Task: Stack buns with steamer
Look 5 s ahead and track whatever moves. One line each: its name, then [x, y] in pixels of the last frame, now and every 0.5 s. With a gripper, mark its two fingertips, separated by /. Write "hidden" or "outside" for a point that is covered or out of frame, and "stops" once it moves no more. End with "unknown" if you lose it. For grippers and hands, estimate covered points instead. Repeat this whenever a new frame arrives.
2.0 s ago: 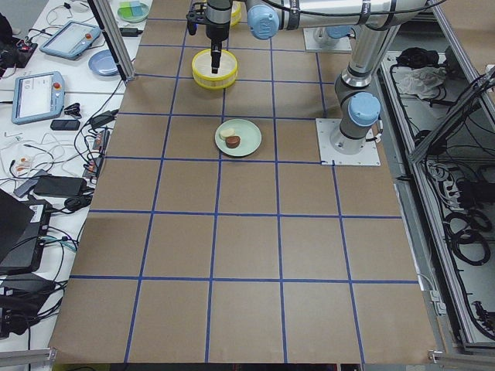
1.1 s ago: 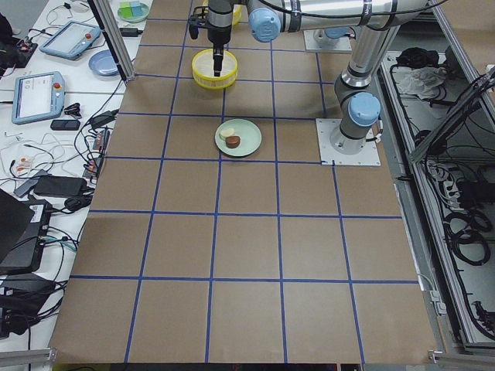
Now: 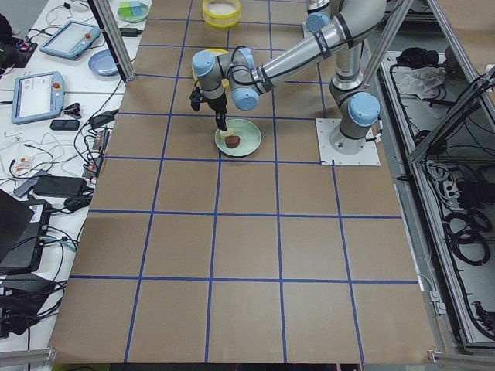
pale yellow bun: [227, 133] [224, 130] [222, 127] [220, 126] hidden hidden [205, 70] hidden hidden hidden hidden
yellow steamer tier: [221, 12] [221, 12] [221, 12] [221, 11] [221, 10] [219, 8] [217, 5] [213, 10] [209, 19] [205, 28] [208, 41]
robot's left gripper: [226, 130]/[226, 113] [229, 138]/[229, 125] [226, 132]/[226, 129] [209, 98]/[208, 96] [201, 73]/[201, 71] [212, 71]/[211, 69] [218, 74]/[212, 61] [220, 72]/[212, 57] [209, 84]/[202, 68] [214, 114]/[208, 100] [237, 136]/[229, 123]
robot's right gripper: outside outside [221, 4]/outside [222, 5]/[221, 2] [221, 0]/outside outside outside outside [209, 3]/[209, 2] [210, 19]/[211, 18] [214, 32]/[214, 31]

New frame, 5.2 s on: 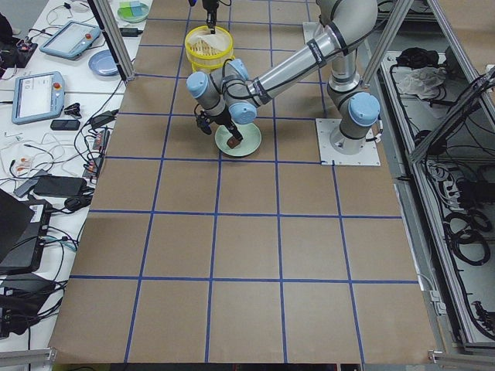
brown bun: [234, 141] [229, 140] [225, 139] [220, 135] [212, 125] [213, 110] stops
yellow steamer tier: [209, 46] [210, 48] [211, 51] [212, 53] [212, 53] [211, 57] stops
robot's left gripper: [241, 139]/[232, 127] [241, 146]/[232, 134] [237, 145]/[233, 140] [222, 138]/[221, 136] [214, 127]/[213, 125] [214, 110]/[214, 109] stops
robot's right gripper: [215, 35]/[215, 34] [216, 41]/[217, 40] [217, 43]/[218, 42] [218, 42]/[218, 41] [218, 42]/[218, 41] [217, 43]/[218, 42] [217, 44]/[217, 43] [217, 44]/[217, 43] [216, 45]/[217, 40] [213, 41]/[216, 31] [216, 19]/[219, 10]

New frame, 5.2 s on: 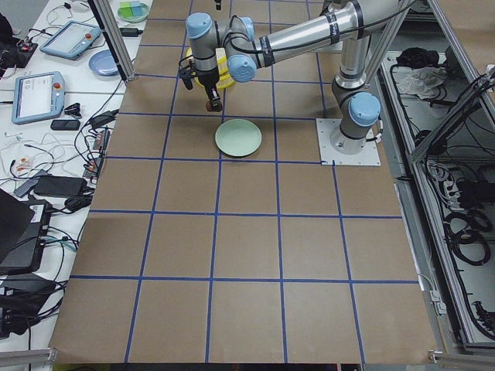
brown bun: [213, 106] [207, 100] [206, 83] [205, 64] [204, 47] [202, 48] stops
robot's left gripper: [215, 109]/[214, 108] [210, 106]/[209, 104] [202, 81]/[200, 80] [200, 55]/[199, 53] [207, 52]/[202, 45] [213, 51]/[201, 35] [216, 50]/[204, 34] [210, 64]/[202, 48] [210, 86]/[206, 73] [214, 86]/[210, 71] [222, 79]/[219, 63]
robot's right gripper: [219, 12]/[222, 3] outside stops

